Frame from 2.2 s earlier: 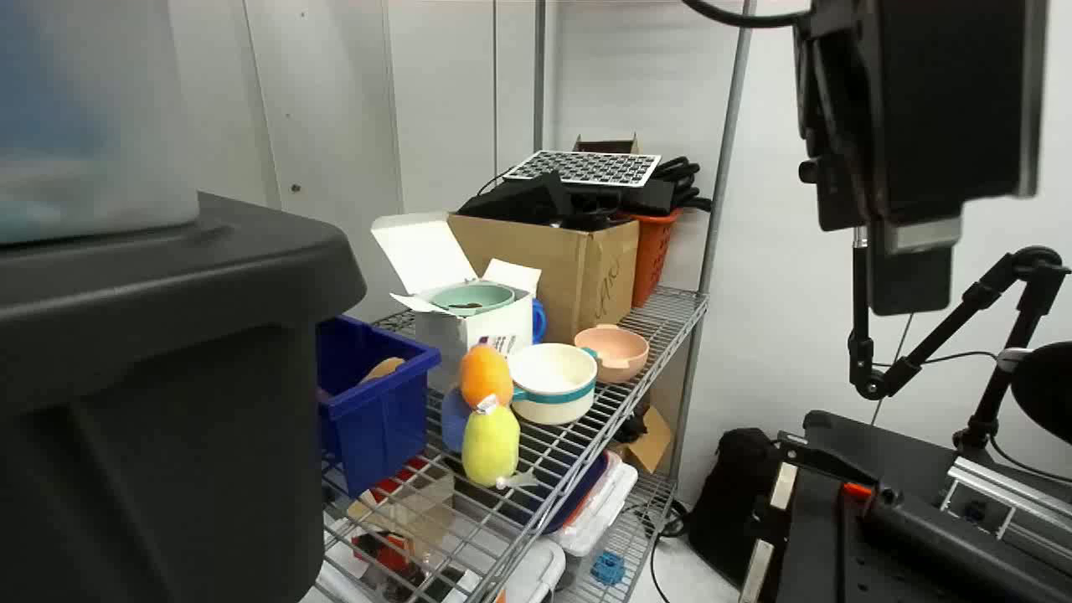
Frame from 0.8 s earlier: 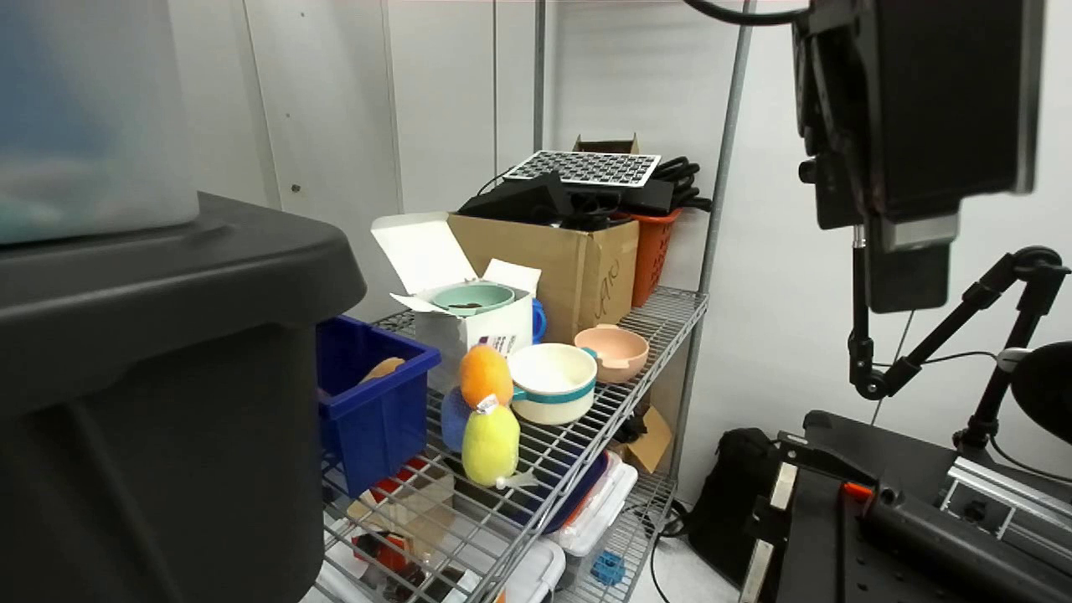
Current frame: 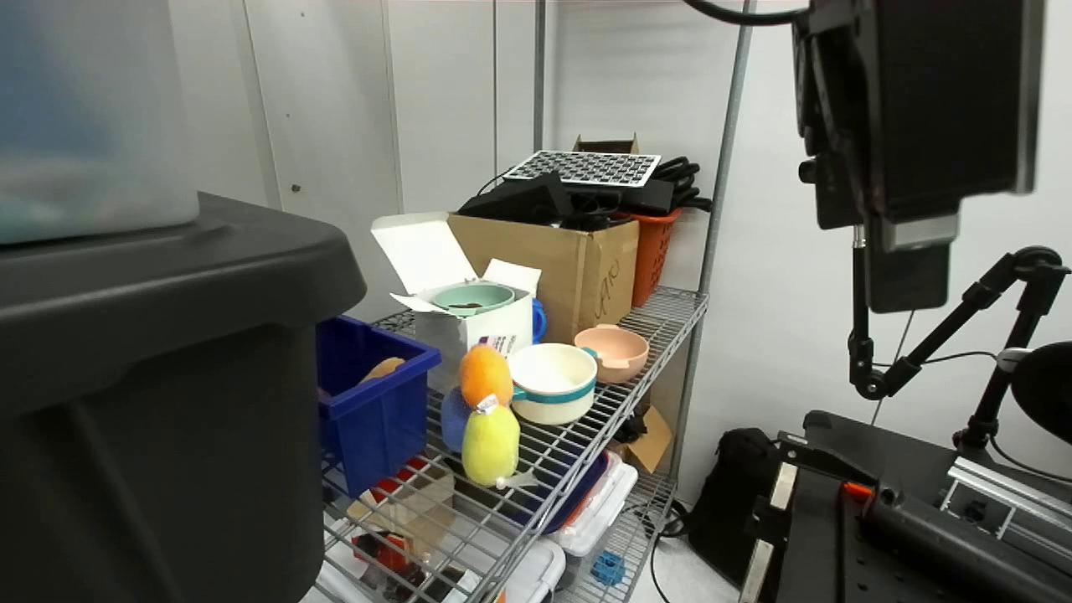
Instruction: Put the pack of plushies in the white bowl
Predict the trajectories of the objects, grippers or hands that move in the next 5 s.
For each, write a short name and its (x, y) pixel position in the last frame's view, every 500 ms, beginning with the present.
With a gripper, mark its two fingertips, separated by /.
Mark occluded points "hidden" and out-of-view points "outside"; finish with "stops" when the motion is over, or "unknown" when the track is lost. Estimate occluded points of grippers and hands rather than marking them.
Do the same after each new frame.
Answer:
gripper: (843, 224)/(899, 302) (843, 224)/(899, 302) (843, 224)/(899, 302) (843, 224)/(899, 302) (843, 224)/(899, 302) (843, 224)/(899, 302) (827, 223)/(860, 286) (756, 257)/(747, 296) (663, 299)/(643, 337) (609, 307)/(590, 346) (601, 301)/(584, 338)

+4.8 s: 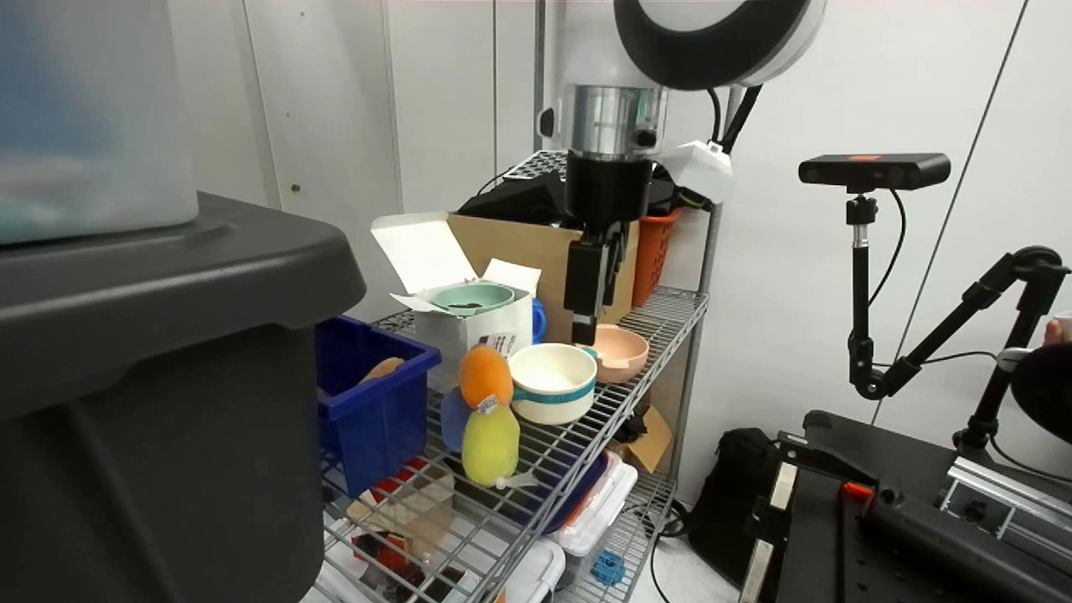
pack of colourful plushies: (482, 415) (482, 415) (482, 415) (482, 416) (480, 417) (478, 419) (479, 419) (478, 418) (476, 416) (479, 391) (484, 350)
gripper: (601, 305)/(583, 342) (601, 302)/(584, 339) (585, 313)/(562, 355) (549, 330)/(513, 376) (533, 362)/(492, 410) (524, 380)/(479, 427) (507, 404)/(482, 430) (503, 423)/(502, 425) (504, 423)/(503, 424) (490, 381)/(488, 382) (481, 324)/(479, 324)

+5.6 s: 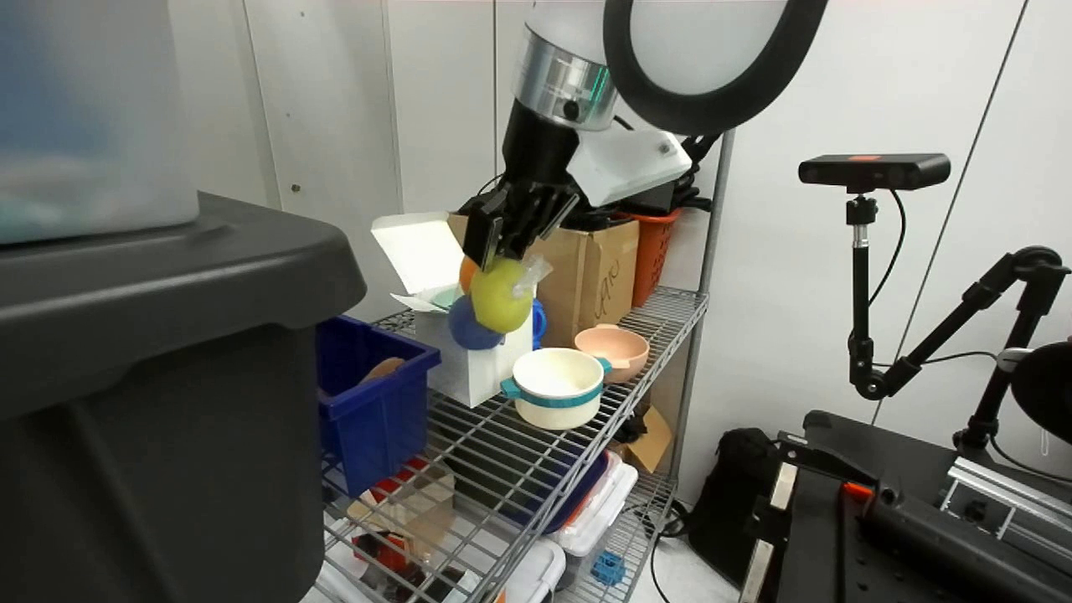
pack of colourful plushies: (491, 301) (531, 268) (567, 255) (595, 264) (606, 257) (595, 292) (568, 326) (562, 312) (563, 302) (551, 316) (548, 329)
gripper: (504, 269)/(503, 270) (542, 227)/(541, 227) (587, 225)/(586, 226) (612, 234)/(611, 234) (621, 212)/(620, 212) (607, 264)/(606, 265) (582, 297)/(581, 298) (572, 277)/(571, 278) (571, 270)/(569, 271) (557, 289)/(556, 290) (549, 302)/(541, 307)

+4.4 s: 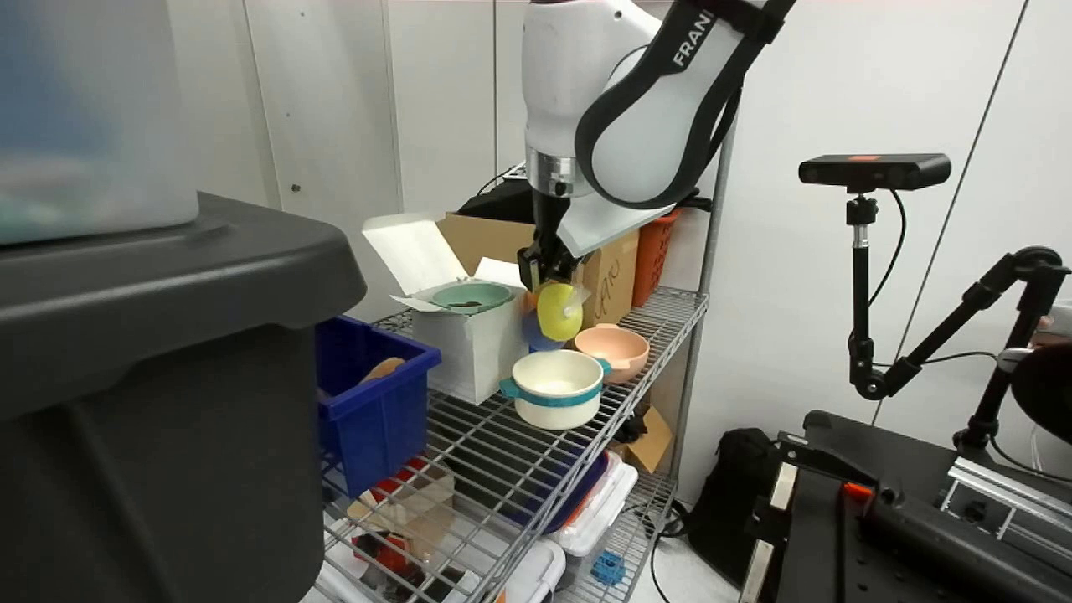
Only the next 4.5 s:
pack of colourful plushies: (553, 313) (543, 327) (579, 331) stops
gripper: (561, 285)/(560, 286) (547, 303)/(544, 304) (560, 295)/(531, 311) (571, 283)/(522, 310) (577, 290)/(530, 322) (602, 298)/(564, 336) (630, 313)/(605, 360) (677, 289)/(673, 351) (709, 212)/(699, 256) (719, 202)/(703, 238)

